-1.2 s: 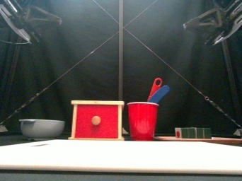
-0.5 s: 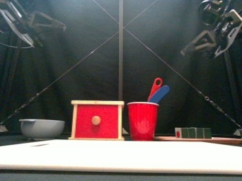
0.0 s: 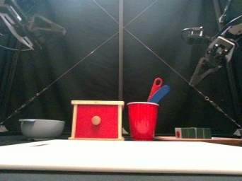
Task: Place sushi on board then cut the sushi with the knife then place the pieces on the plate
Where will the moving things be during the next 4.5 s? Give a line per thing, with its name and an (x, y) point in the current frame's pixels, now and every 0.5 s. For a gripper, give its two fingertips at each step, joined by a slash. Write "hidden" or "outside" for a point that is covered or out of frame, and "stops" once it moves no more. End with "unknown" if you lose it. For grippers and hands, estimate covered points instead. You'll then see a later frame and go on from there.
green toy sushi roll: (193, 133) (193, 133) (193, 133) (193, 133) (192, 133) (191, 133) (190, 121) (189, 109) (189, 100) (189, 90)
left gripper: (65, 32)/(41, 49) (64, 34)/(41, 50) (64, 35)/(41, 51) (63, 37)/(40, 52) (63, 37)/(40, 52) (63, 38)/(39, 53) (63, 39)/(39, 53) (62, 40)/(39, 54) (62, 43)/(38, 56) (61, 46)/(37, 58)
right gripper: (191, 84)/(194, 85) (186, 98)/(191, 99) (186, 113)/(192, 114) (188, 126)/(194, 128) (189, 130)/(194, 133) (191, 135)/(194, 137) (189, 122)/(191, 124) (187, 110)/(188, 112) (186, 100)/(183, 100) (185, 90)/(179, 89)

